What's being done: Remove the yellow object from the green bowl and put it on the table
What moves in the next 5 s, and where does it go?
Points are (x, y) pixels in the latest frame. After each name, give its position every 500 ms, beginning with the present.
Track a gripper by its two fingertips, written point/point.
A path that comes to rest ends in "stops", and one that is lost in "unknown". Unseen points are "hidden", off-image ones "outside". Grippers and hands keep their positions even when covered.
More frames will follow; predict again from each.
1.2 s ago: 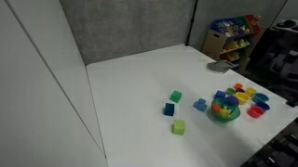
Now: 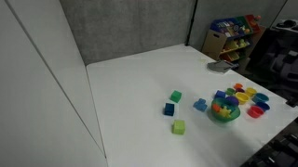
yellow star-shaped toy: (225, 112) (225, 112) (225, 112) (225, 112) (225, 112) (225, 112) (225, 112) (225, 111) (224, 110) (217, 112) (201, 121)
gripper: outside/(288, 63) (281, 63)/(267, 70) (263, 76)/(250, 81) (254, 90)/(242, 96) (249, 99)/(238, 105) (245, 101)/(234, 108) (238, 105)/(228, 111) (231, 110)/(227, 113) (228, 110)/(227, 110) (225, 103)/(224, 104) (218, 96)/(211, 98)

